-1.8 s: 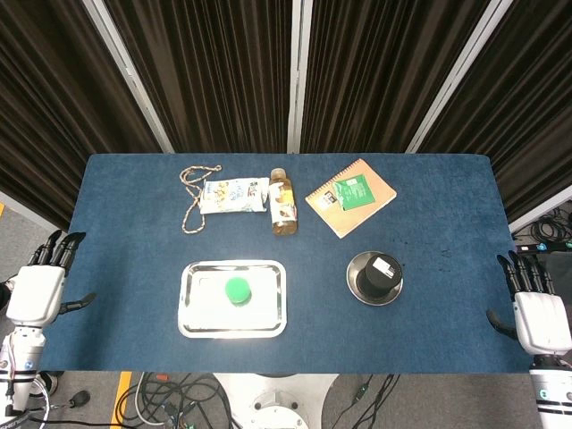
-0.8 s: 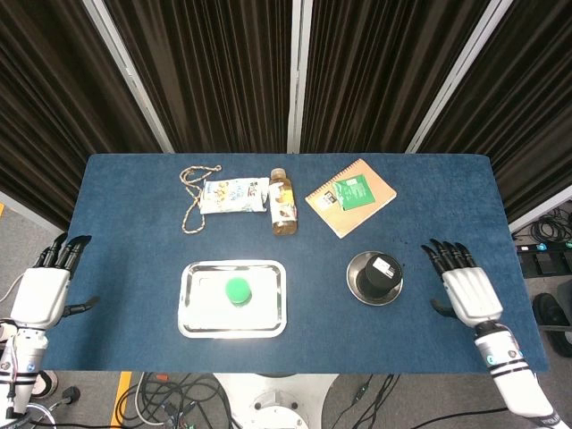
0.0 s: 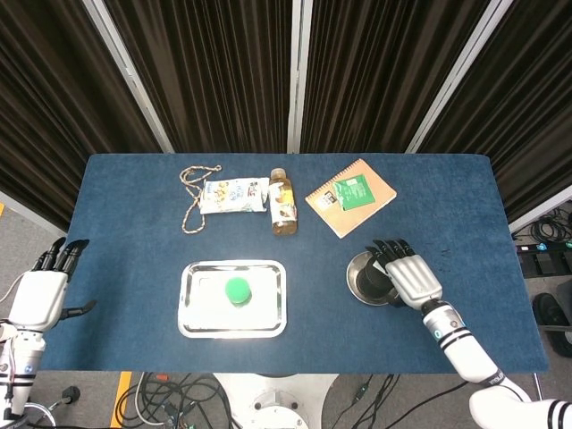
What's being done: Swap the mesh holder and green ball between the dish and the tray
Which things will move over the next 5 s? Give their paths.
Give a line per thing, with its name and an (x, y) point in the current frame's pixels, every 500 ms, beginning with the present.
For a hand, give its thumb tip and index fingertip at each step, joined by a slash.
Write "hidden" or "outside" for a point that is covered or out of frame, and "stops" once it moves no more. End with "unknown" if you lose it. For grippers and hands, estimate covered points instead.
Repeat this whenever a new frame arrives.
black mesh holder: (379, 276) (378, 275) (378, 273) (345, 261) (317, 251) stops
left robot hand: (96, 301)/(89, 240) (97, 303)/(90, 241) (98, 303)/(92, 241) (95, 304)/(89, 242) (93, 305)/(86, 243) (95, 305)/(88, 244) (108, 305)/(105, 243) (152, 306)/(162, 247) (208, 314)/(232, 264) (230, 315)/(259, 277) (233, 312)/(257, 281)
right robot hand: (388, 297)/(366, 248) (382, 294)/(360, 244) (381, 291)/(362, 240) (349, 278)/(328, 229) (322, 268)/(299, 221) (319, 270)/(295, 221) (351, 267)/(332, 212) (420, 277)/(418, 216) (462, 283)/(471, 221) (471, 280)/(483, 219) (473, 280)/(486, 220)

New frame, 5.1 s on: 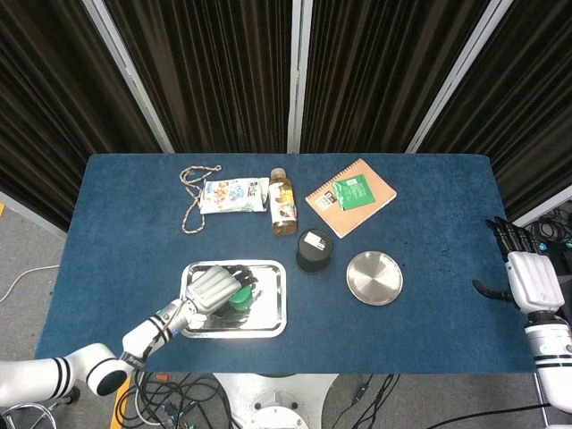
green ball: (239, 292) (239, 296) (278, 307) (312, 310) (328, 314) (329, 314) hidden hidden (328, 306) stops
left robot hand: (233, 311)/(256, 282) (237, 312)/(256, 290) (275, 324)/(297, 302) (307, 325)/(332, 308) (321, 327)/(349, 315) (324, 326)/(352, 317) (325, 323)/(353, 315) (324, 323)/(355, 316) (308, 309)/(340, 295) (285, 273)/(317, 234) (297, 268)/(331, 225)
right robot hand: (474, 281)/(486, 221) (475, 281)/(488, 221) (479, 279)/(494, 218) (488, 272)/(508, 212) (491, 265)/(514, 204) (490, 260)/(516, 198) (493, 259)/(519, 197) (496, 259)/(523, 198) (493, 259)/(520, 197) (486, 259)/(511, 198) (491, 261)/(518, 202)

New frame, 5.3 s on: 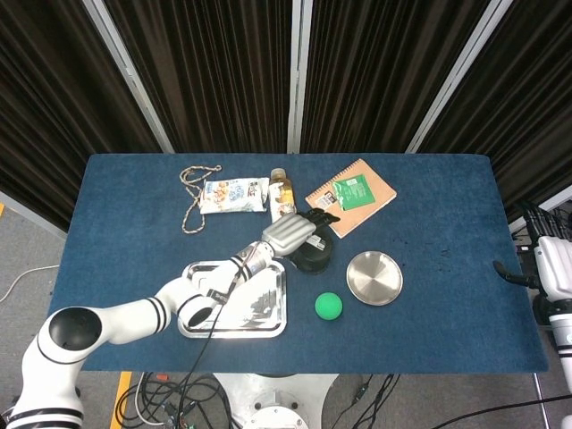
black mesh holder: (314, 251) (314, 251) (309, 251) (273, 257) (233, 277) (224, 289) stops
left robot hand: (304, 265)/(340, 219) (308, 264)/(335, 232) (303, 265)/(328, 233) (263, 275)/(290, 236) (221, 298)/(247, 256) (212, 310)/(238, 265) (194, 305)/(216, 252) (136, 280)/(137, 227) (106, 274)/(100, 225) (100, 277)/(94, 229) (97, 281)/(91, 233)
right robot hand: (494, 262)/(522, 204) (496, 263)/(524, 205) (497, 261)/(525, 203) (490, 262)/(516, 204) (483, 265)/(502, 207) (477, 265)/(493, 208) (467, 268)/(478, 209) (424, 281)/(418, 226) (354, 309)/(327, 262) (335, 319)/(306, 277) (329, 324)/(301, 286)

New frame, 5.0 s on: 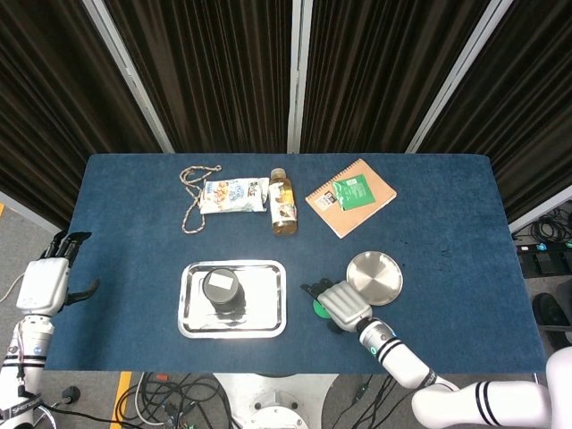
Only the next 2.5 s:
green ball: (326, 305) (327, 303) (351, 288) (371, 275) (372, 269) (371, 264)
left robot hand: (97, 281)/(91, 233) (97, 281)/(90, 233) (99, 282)/(92, 234) (100, 282)/(93, 234) (94, 291)/(85, 241) (85, 305)/(72, 254)
right robot hand: (329, 324)/(301, 286) (328, 319)/(310, 292) (350, 304)/(336, 276) (372, 295)/(359, 256) (411, 297)/(407, 244) (458, 297)/(470, 243)

